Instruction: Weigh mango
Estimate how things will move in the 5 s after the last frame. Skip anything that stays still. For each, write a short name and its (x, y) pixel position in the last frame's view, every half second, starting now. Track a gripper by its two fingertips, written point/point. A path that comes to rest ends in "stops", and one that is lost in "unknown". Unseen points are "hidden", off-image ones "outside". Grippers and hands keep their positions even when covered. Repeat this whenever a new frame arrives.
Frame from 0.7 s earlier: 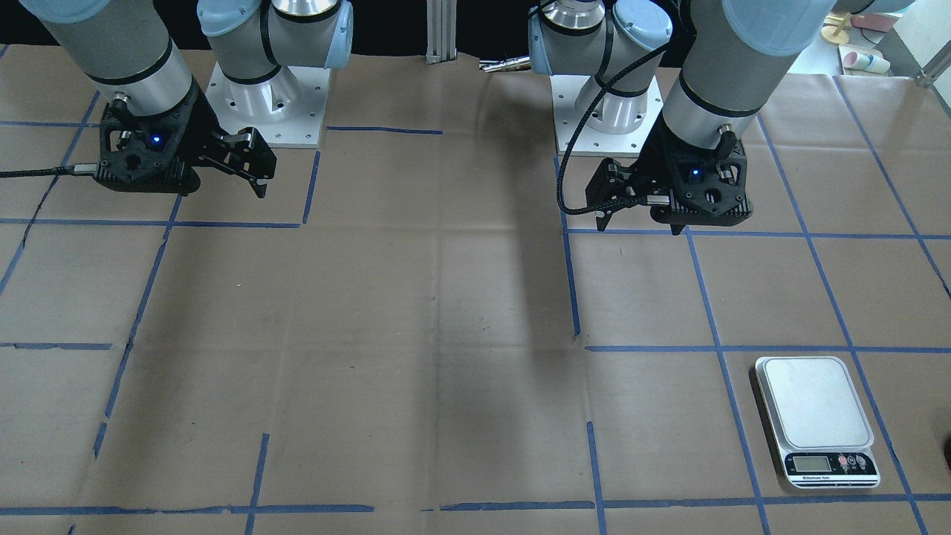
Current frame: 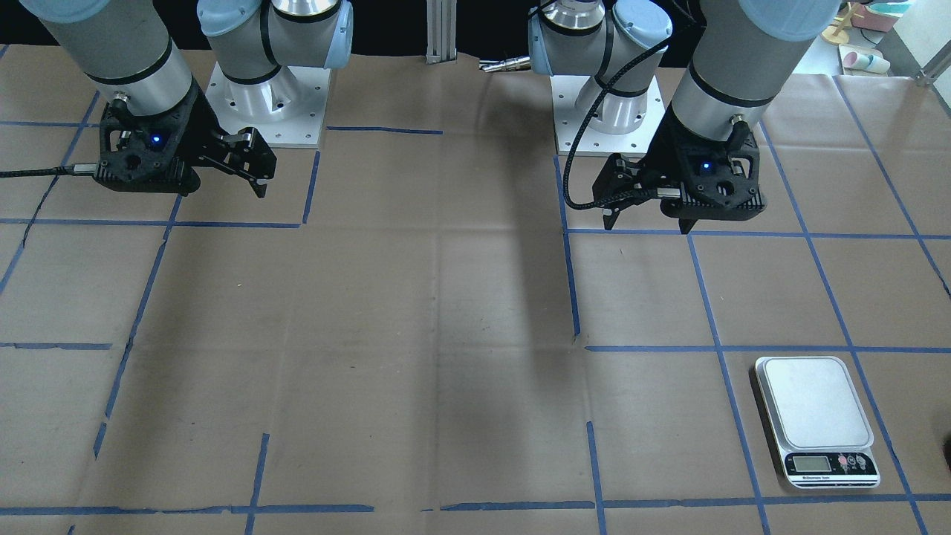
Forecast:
red and yellow mango: hidden hidden hidden hidden hidden hidden hidden hidden hidden (886, 391) (858, 400)
robot's left gripper: (678, 231)/(609, 227) (775, 256)/(707, 254) outside/(895, 339) outside outside outside outside/(950, 462) outside outside/(924, 388) (870, 401)/(834, 399) (841, 409)/(806, 409)

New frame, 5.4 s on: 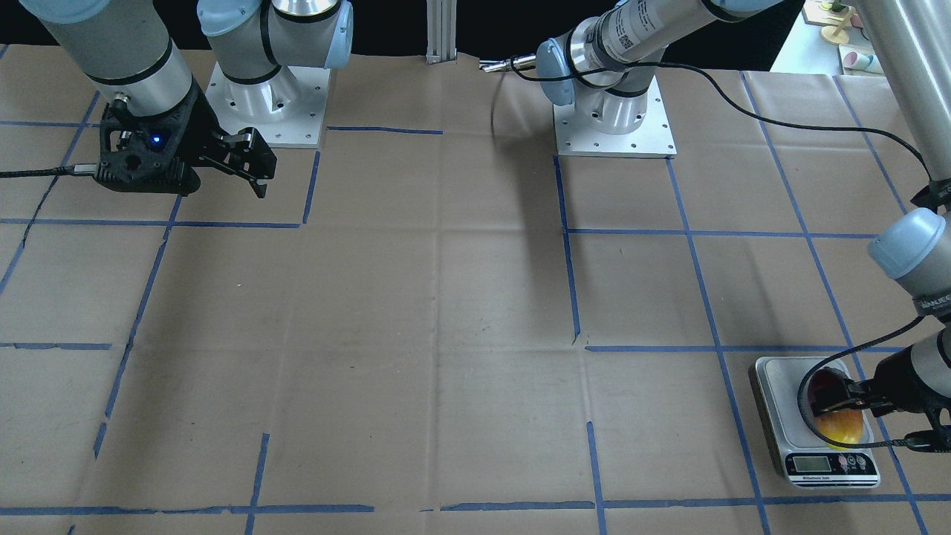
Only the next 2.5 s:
robot's left gripper: (865, 413)/(814, 413) (865, 376)/(806, 380) (763, 306)/(700, 316) (676, 239)/(610, 245) (670, 212)/(603, 212) (669, 211)/(602, 210)

